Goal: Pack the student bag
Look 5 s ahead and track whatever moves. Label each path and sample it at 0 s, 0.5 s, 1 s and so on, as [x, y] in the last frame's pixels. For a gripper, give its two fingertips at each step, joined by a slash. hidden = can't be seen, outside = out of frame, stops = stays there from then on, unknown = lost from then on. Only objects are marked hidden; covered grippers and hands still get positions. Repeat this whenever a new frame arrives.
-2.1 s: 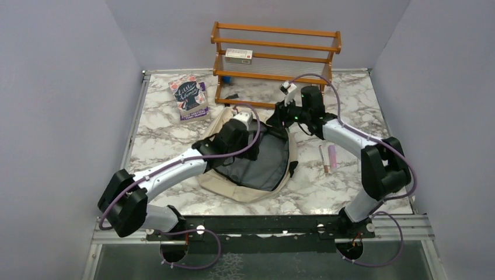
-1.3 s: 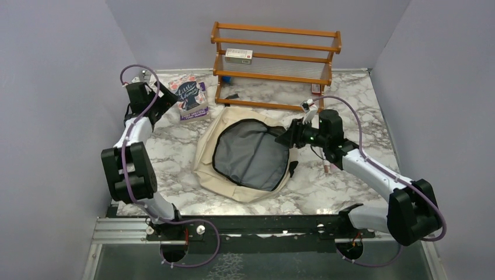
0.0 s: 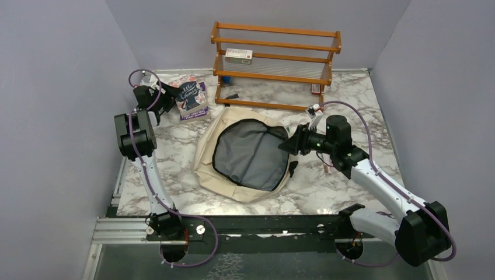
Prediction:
floral Little Women book: [188, 94] [188, 94] [186, 92] [192, 86] [208, 93] [234, 114] [260, 135] [267, 141] [266, 140] [283, 132] [304, 123]
robot's left gripper: [176, 99]/[181, 89] [177, 96]/[179, 92] [171, 88]/[172, 87] [169, 80]/[170, 78] [215, 86]/[216, 86] [253, 109]/[254, 111] [262, 124]/[262, 127] [264, 130]/[264, 133] [265, 128]/[265, 131] [265, 112]/[267, 128] [248, 105]/[263, 118]
robot's right gripper: [279, 146]/[285, 144] [281, 148]/[286, 146] [281, 148]/[287, 147] [281, 146]/[287, 145] [282, 123]/[291, 120] [289, 120]/[301, 103] [286, 137]/[289, 113] [282, 142]/[283, 121] [279, 145]/[278, 137] [282, 143]/[283, 139] [311, 129]/[314, 131]

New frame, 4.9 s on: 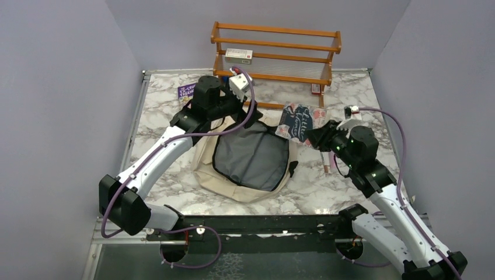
beige backpack with grey lining: [246, 155] [246, 155] [246, 155] [249, 154] [253, 152] [255, 149] [257, 145] [259, 145] stops
floral Little Women book: [300, 124] [321, 120] [321, 119] [321, 119] [320, 119] [309, 121] [290, 129] [283, 135] hidden hidden [254, 137]
robot's left gripper: [249, 99]/[263, 114] [254, 133]/[269, 146] [246, 148]/[258, 161] [246, 150]/[251, 156] [254, 148]/[254, 148] [252, 135]/[252, 135] [256, 132]/[256, 132] [259, 131]/[259, 131] stops
robot's right gripper: [306, 131]/[309, 131] [322, 127]/[325, 130] [323, 127]/[326, 129] [322, 127]/[326, 129] [325, 130]/[328, 132] [311, 123]/[314, 125] [293, 135]/[295, 138] [282, 140]/[284, 143] [262, 136]/[264, 139] [249, 135]/[252, 138] [253, 136]/[264, 142]

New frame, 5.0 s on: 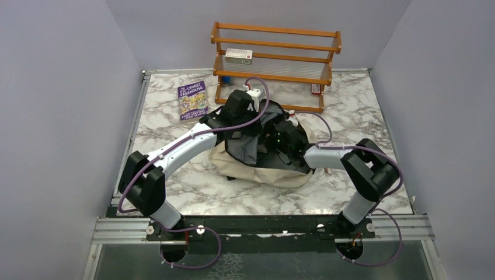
purple Treehouse book: [193, 101] [193, 101] [193, 101] [193, 101] [193, 101] [193, 101] [193, 101] [194, 107] [194, 119] [194, 135] [194, 139]
robot's left gripper: [263, 130]/[263, 130] [263, 130]/[263, 130] [250, 118]/[260, 120] [191, 94]/[202, 90] [181, 80]/[191, 76] [181, 72]/[191, 70] [185, 80]/[194, 78] [187, 86]/[196, 84] [189, 99]/[197, 98] [192, 117]/[200, 116] [179, 102]/[188, 97]
robot's right gripper: [253, 136]/[264, 142] [268, 137]/[281, 143] [286, 137]/[299, 143] [289, 140]/[303, 145] [291, 143]/[306, 148] [295, 148]/[310, 152] [297, 150]/[312, 155] [296, 153]/[310, 157] [295, 155]/[309, 158] [293, 145]/[308, 148] [263, 133]/[279, 129]

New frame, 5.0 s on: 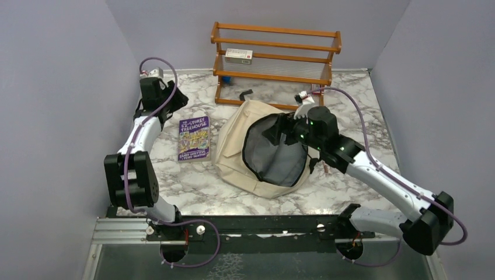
robot's left gripper: [179, 102]/[187, 98] [168, 125]/[177, 118] [168, 132]/[177, 124] [169, 135]/[180, 127] [172, 137]/[182, 129] [174, 140]/[183, 132] [173, 142]/[182, 135] [173, 148]/[183, 139] [175, 149]/[183, 138] [181, 146]/[187, 136] [184, 145]/[188, 138]
robot's right gripper: [263, 133]/[278, 129] [212, 119]/[225, 116] [196, 131]/[209, 129] [199, 137]/[213, 136] [199, 138]/[211, 138] [198, 138]/[209, 138] [203, 137]/[205, 137] stops

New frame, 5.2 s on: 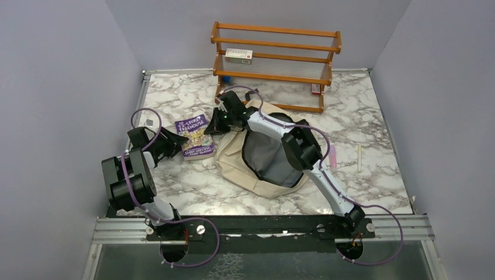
purple Treehouse book: [195, 138] [195, 133] [194, 126] [201, 109] [225, 92] [261, 97] [264, 112] [273, 125] [276, 129] [276, 128] [286, 121]
robot's left gripper: [185, 143]/[188, 137] [188, 138]/[189, 135] [189, 135]/[190, 132] [185, 120]/[187, 118] [211, 86]/[214, 87] [247, 94]/[249, 97] [252, 108]/[253, 112] [265, 123]/[265, 128] stops
robot's right gripper: [207, 136]/[207, 136] [207, 135]/[207, 135] [207, 133]/[212, 134] [220, 110]/[229, 109] [264, 109]/[283, 100] [290, 111]/[311, 95] [302, 110]/[311, 89] [304, 116]/[302, 90] [294, 125]/[291, 105] [289, 130]/[287, 117] [286, 128]/[285, 124]

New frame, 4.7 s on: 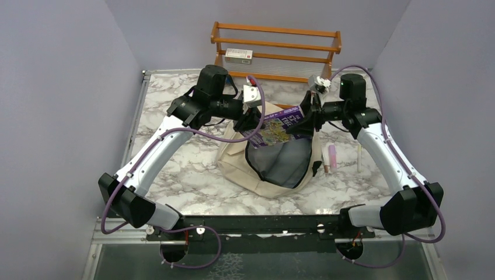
purple Treehouse book: [276, 127] [292, 118] [307, 109] [326, 111] [346, 121] [347, 119] [348, 117] [340, 113] [320, 123] [306, 134] [299, 133]
robot's left gripper: [266, 121]/[266, 125] [266, 119]/[266, 124] [259, 92]/[270, 114] [265, 101]/[280, 118] [272, 127]/[286, 143] [272, 139]/[282, 154] [275, 144]/[277, 146] [277, 137]/[277, 137] [273, 124]/[273, 124] [276, 124]/[276, 124] [277, 122]/[277, 122]
robot's right gripper: [287, 130]/[285, 121] [287, 130]/[286, 126] [302, 111]/[306, 109] [339, 115]/[344, 117] [349, 120]/[353, 123] [348, 119]/[352, 122] [350, 118]/[354, 121] [348, 109]/[351, 111] [325, 128]/[327, 130] [314, 133]/[316, 136] [299, 132]/[300, 134]

